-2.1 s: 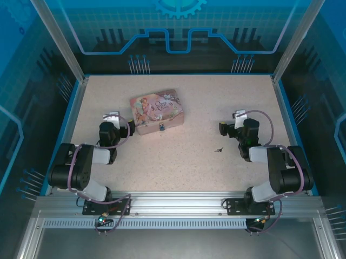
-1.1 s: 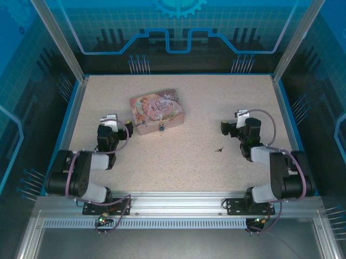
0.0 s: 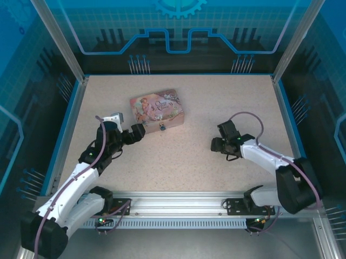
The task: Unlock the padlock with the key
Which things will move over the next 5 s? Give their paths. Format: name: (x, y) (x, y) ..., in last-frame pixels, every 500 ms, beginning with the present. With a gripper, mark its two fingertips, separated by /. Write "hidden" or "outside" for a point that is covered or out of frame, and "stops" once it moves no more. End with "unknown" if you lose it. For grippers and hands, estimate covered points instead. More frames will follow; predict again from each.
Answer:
small metal keys on a ring: (219, 150) (219, 150) (219, 150) (219, 150) hidden hidden hidden hidden hidden (199, 138) hidden
robot's left gripper: (125, 131)/(142, 127) (125, 132)/(142, 127) (126, 132)/(142, 128) (125, 131)/(142, 127) (125, 131)/(142, 127) (125, 131)/(142, 127) (125, 131)/(142, 127) (127, 130)/(144, 126) (145, 132)/(157, 125) (171, 131)/(178, 125) (169, 131)/(176, 125)
robot's right gripper: (215, 146)/(227, 148) (215, 147)/(226, 148) (221, 153)/(229, 154) (221, 150)/(229, 151) (219, 149)/(225, 150) (223, 150)/(224, 150) (223, 149)/(223, 149) (220, 146)/(220, 146) (210, 140)/(210, 140) (200, 133)/(200, 133) (194, 142)/(194, 142)

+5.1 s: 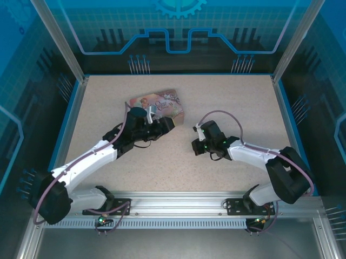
small metal keys on a ring: hidden hidden hidden hidden hidden hidden (191, 138) (182, 129) (178, 130) (177, 130) (176, 127)
robot's left gripper: (167, 130)/(175, 125) (156, 130)/(165, 125) (151, 132)/(160, 126) (148, 131)/(158, 125) (148, 132)/(157, 126) (147, 132)/(156, 126) (155, 125)/(162, 120) (171, 125)/(177, 123) (174, 124)/(179, 122) (176, 124)/(176, 124) (175, 120)/(175, 120)
robot's right gripper: (194, 145)/(194, 145) (200, 153)/(206, 151) (197, 153)/(204, 151) (199, 156)/(205, 154) (202, 154)/(203, 154) (202, 154)/(202, 154) (195, 135)/(195, 135) (184, 128)/(184, 128) (179, 130)/(179, 130) (178, 130)/(179, 130) (185, 127)/(189, 125)

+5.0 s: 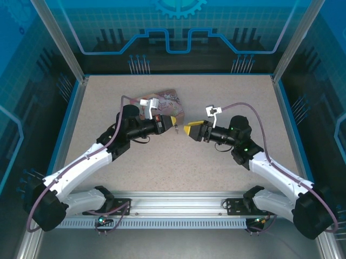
pink illustrated tin box: (157, 112) (157, 112) (157, 112) (157, 112) (157, 112) (157, 112) (158, 113) (161, 115) (168, 122) (170, 124) (170, 124)
small blue padlock: hidden hidden hidden hidden (162, 127) (162, 127) (161, 128) (161, 131) (159, 138) (161, 139) (162, 139)
small metal keys on a ring: (176, 127) (177, 127) (178, 129) (179, 130) (186, 134) (194, 140) (198, 142) (202, 140) (206, 141) (206, 142) (201, 140)
robot's left gripper: (175, 120)/(176, 120) (177, 120)/(177, 120) (177, 120)/(177, 120) (172, 120)/(178, 120) (144, 108)/(161, 107) (155, 101)/(173, 103) (171, 100)/(187, 104) (176, 108)/(190, 113) (183, 122)/(197, 126) (186, 120)/(200, 125) (151, 127)/(165, 131)
robot's right gripper: (185, 127)/(189, 125) (177, 129)/(178, 126) (177, 127)/(177, 126) (178, 128)/(178, 128) (191, 135)/(191, 135) (197, 140)/(197, 140) (199, 142)/(199, 142) (205, 142)/(205, 141) (208, 142)/(208, 142) (208, 143)/(208, 143) (203, 141)/(203, 141)

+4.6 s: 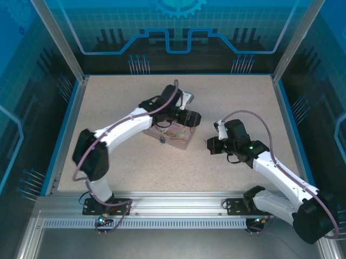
pink illustrated tin box: (170, 124) (170, 124) (170, 124) (170, 124) (170, 124) (171, 123) (172, 122) (174, 121) (176, 121) stops
small blue padlock: (162, 139) (162, 139) (162, 139) (162, 139) hidden hidden hidden hidden hidden (172, 139) (175, 138)
small metal keys on a ring: (206, 142) (200, 139) (195, 139) (198, 138) (199, 139) (200, 141) (200, 144) (197, 148) (191, 152) (185, 155) (189, 154)
robot's left gripper: (183, 116)/(198, 120) (147, 134)/(160, 138) (145, 146)/(157, 150) (150, 145)/(162, 149) (155, 141)/(166, 145) (159, 137)/(167, 141) (162, 137)/(166, 139) (163, 137)/(166, 137) (164, 139)/(166, 139) (168, 137)/(168, 137) (168, 139)/(176, 140)
robot's right gripper: (208, 143)/(208, 143) (202, 140)/(202, 140) (197, 140)/(197, 140) (200, 139)/(200, 139) (202, 140)/(202, 140) (202, 141)/(202, 141) (202, 143)/(202, 143) (200, 151)/(200, 151) (194, 153)/(194, 153) (187, 156)/(187, 156) (190, 154)/(190, 154)

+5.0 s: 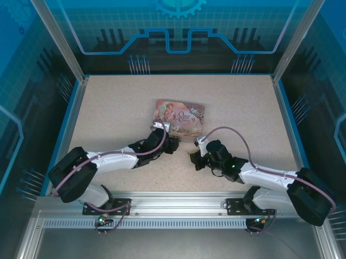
small metal keys on a ring: (189, 154) (200, 151) (201, 151) (203, 151) (204, 152) (202, 153) (200, 155) (196, 155) (190, 152) (189, 149) (188, 146)
robot's left gripper: (168, 139)/(176, 140) (165, 138)/(180, 141) (163, 131)/(177, 135) (164, 132)/(175, 136) (167, 131)/(175, 134) (169, 131)/(173, 133) (171, 134)/(174, 135) (173, 136)/(176, 136) (175, 136)/(178, 136) (178, 138)/(181, 137) (180, 140)/(183, 139)
robot's right gripper: (190, 154)/(190, 154) (201, 152)/(201, 152) (205, 153)/(205, 153) (206, 153)/(206, 153) (206, 153)/(206, 153) (206, 154)/(206, 154) (205, 155)/(205, 155) (196, 159)/(196, 159) (191, 153)/(191, 153) (189, 150)/(189, 150) (188, 146)/(188, 146)

